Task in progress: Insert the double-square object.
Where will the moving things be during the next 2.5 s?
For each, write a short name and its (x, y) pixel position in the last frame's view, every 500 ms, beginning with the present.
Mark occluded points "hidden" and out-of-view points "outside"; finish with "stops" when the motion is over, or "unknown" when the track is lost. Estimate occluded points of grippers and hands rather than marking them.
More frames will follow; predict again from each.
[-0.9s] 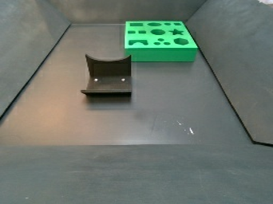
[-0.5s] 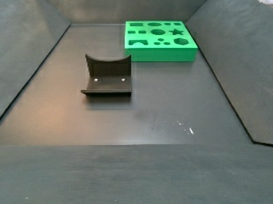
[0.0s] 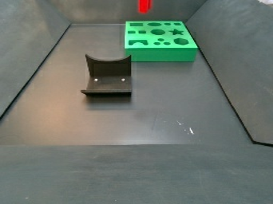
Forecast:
red double-square peg: (145, 3) (143, 8) (141, 11) (139, 14) (138, 15) (137, 17)

